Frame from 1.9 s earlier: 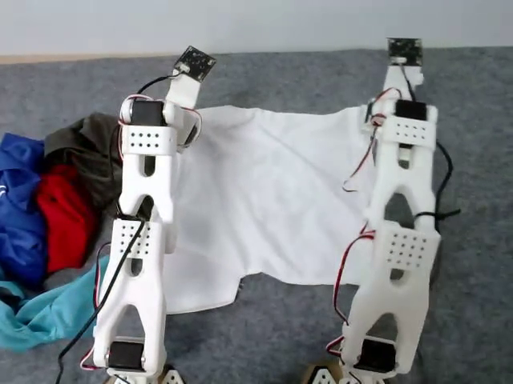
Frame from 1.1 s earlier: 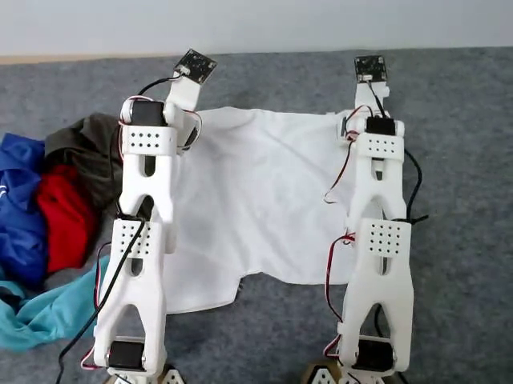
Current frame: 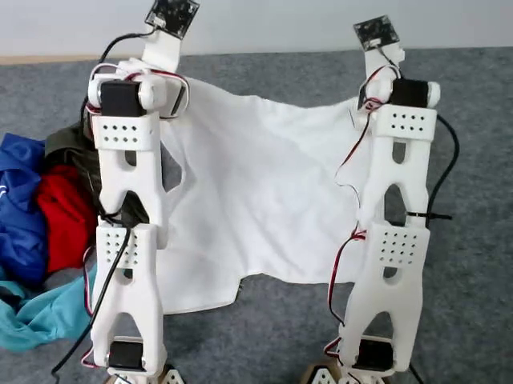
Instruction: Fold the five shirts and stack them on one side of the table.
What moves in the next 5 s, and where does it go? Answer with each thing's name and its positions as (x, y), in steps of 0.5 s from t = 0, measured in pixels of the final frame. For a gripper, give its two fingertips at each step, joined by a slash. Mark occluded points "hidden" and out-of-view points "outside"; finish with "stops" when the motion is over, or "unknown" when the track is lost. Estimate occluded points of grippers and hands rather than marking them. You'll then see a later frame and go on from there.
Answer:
white printed T-shirt: (261, 197) (265, 199) (271, 197) (278, 188) (277, 192) (275, 199) (280, 201) (281, 205) (275, 216) (278, 197) (286, 119)
left gripper: (168, 105)/(162, 102) (172, 121)/(166, 119) (179, 127)/(172, 124) (188, 115)/(182, 113) (184, 119)/(177, 116) (177, 126)/(171, 123) (179, 130)/(172, 126) (178, 136)/(172, 132) (177, 150)/(170, 146) (161, 117)/(154, 113) (148, 36)/(140, 33)
right gripper: (367, 118)/(374, 116) (380, 112)/(387, 110) (397, 105)/(403, 103) (419, 97)/(425, 96) (409, 105)/(416, 103) (399, 115)/(406, 112) (417, 117)/(424, 114) (421, 121)/(428, 119) (412, 146)/(418, 143) (428, 133)/(435, 130) (457, 67)/(465, 64)

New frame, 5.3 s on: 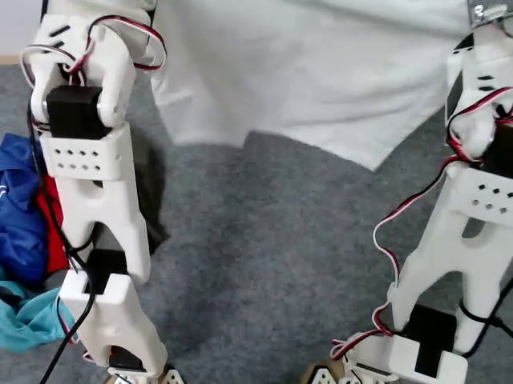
white printed T-shirt: (300, 52) (295, 136) (290, 190) (288, 208) (286, 225) (284, 240) (281, 249) stops
left gripper: (151, 0)/(142, 0) (154, 90)/(146, 86) (163, 181)/(155, 175) (164, 214)/(158, 209) (166, 248)/(160, 243) (168, 274)/(160, 267) (172, 271)/(149, 253) (168, 223)/(138, 200) (188, 179)/(160, 164) (189, 183)/(162, 169) (187, 187)/(161, 172)
right gripper: (473, 28)/(482, 26) (442, 139)/(450, 135) (434, 182)/(441, 178) (418, 223)/(425, 219) (402, 264)/(408, 260) (389, 297)/(399, 292) (391, 296)/(417, 282) (402, 265)/(431, 257) (398, 207)/(426, 207) (361, 194)/(386, 193) (363, 174)/(388, 172)

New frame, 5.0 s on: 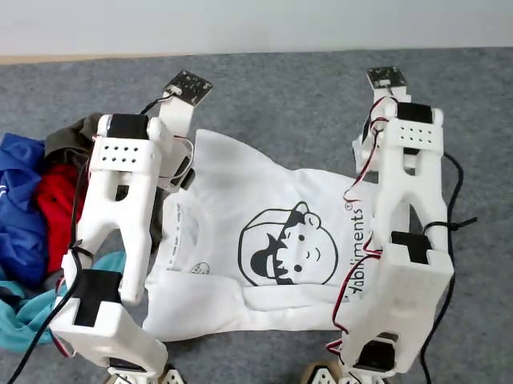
white printed T-shirt: (281, 249) (281, 249) (281, 249) (281, 249) (281, 249) (282, 247) (284, 243) (286, 240) stops
left gripper: (187, 187)/(161, 172) (187, 187)/(161, 172) (187, 187)/(161, 172) (187, 187)/(161, 172) (187, 187)/(161, 172) (186, 189)/(161, 174) (185, 193)/(160, 178) (185, 197)/(160, 182) (185, 200)/(160, 185) (186, 208)/(162, 193) (186, 209)/(162, 193)
right gripper: (363, 174)/(388, 172) (359, 198)/(384, 197) (353, 202)/(377, 200) (359, 202)/(383, 202) (368, 205)/(383, 206) (363, 208)/(371, 207) (351, 208)/(360, 206) (340, 207)/(348, 205) (341, 219)/(353, 214) (337, 236)/(360, 225) (334, 234)/(357, 224)

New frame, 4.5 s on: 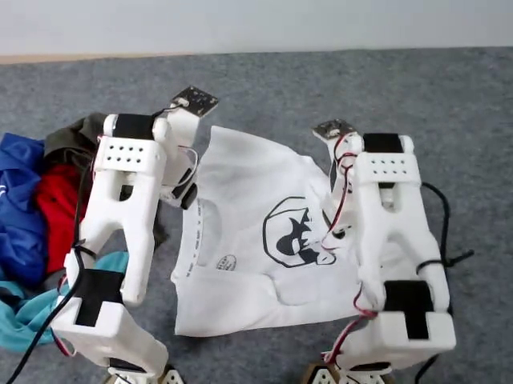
white printed T-shirt: (286, 239) (286, 239) (286, 239) (286, 239) (287, 239) (288, 238) (289, 238) (289, 238) (288, 238) (289, 224) (291, 183)
left gripper: (186, 208)/(162, 193) (186, 209)/(162, 193) (186, 209)/(162, 194) (186, 209)/(162, 194) (186, 195)/(161, 182) (186, 169)/(159, 160) (193, 152)/(165, 144) (211, 159)/(187, 149) (217, 174)/(199, 166) (197, 158)/(191, 155) (165, 98)/(157, 98)
right gripper: (337, 236)/(360, 225) (334, 234)/(357, 224) (334, 235)/(356, 226) (331, 236)/(349, 228) (334, 227)/(346, 221) (345, 211)/(354, 206) (354, 200)/(361, 197) (357, 201)/(364, 198) (357, 201)/(364, 198) (373, 192)/(380, 189) (421, 165)/(430, 163)

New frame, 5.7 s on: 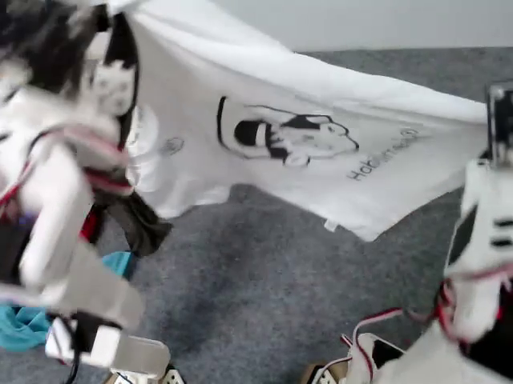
white printed T-shirt: (295, 124) (281, 198) (296, 231) (290, 239) (306, 222) stops
left gripper: (117, 11)/(107, 14) (70, 68)/(58, 64) (184, 131)/(176, 128) (203, 146)/(190, 142) (190, 111)/(162, 107) (210, 127)/(183, 122) (238, 147)/(213, 140) (244, 152)/(221, 143) (246, 158)/(225, 146) (240, 157)/(225, 145) (236, 152)/(222, 144)
right gripper: (492, 126)/(502, 125) (505, 170)/(507, 170) (463, 176)/(471, 175) (429, 173)/(435, 171) (441, 135)/(447, 134) (428, 138)/(434, 136) (415, 152)/(422, 151) (411, 154)/(417, 152) (407, 154)/(413, 152) (410, 154)/(416, 151) (413, 155)/(419, 152)

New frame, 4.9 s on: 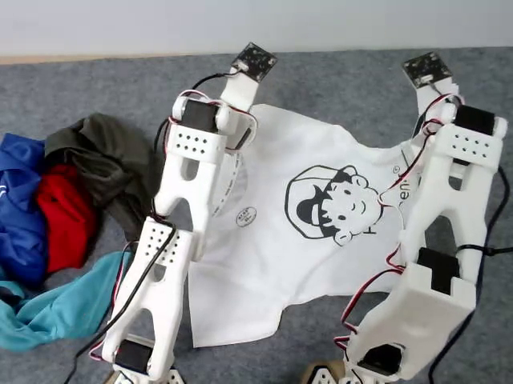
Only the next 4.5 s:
white printed T-shirt: (307, 221) (306, 222) (306, 222) (306, 222) (300, 222) (293, 222) (293, 222) (292, 223) stops
left gripper: (235, 151)/(223, 143) (240, 156)/(220, 146) (244, 168)/(224, 155) (243, 176)/(223, 162) (228, 175)/(214, 166) (214, 174)/(205, 170) (217, 175)/(204, 170) (221, 176)/(203, 171) (224, 177)/(202, 172) (214, 180)/(207, 178)
right gripper: (414, 154)/(421, 150) (406, 162)/(413, 158) (406, 162)/(413, 158) (406, 162)/(413, 158) (405, 161)/(412, 158) (404, 160)/(410, 157) (402, 161)/(409, 158) stops

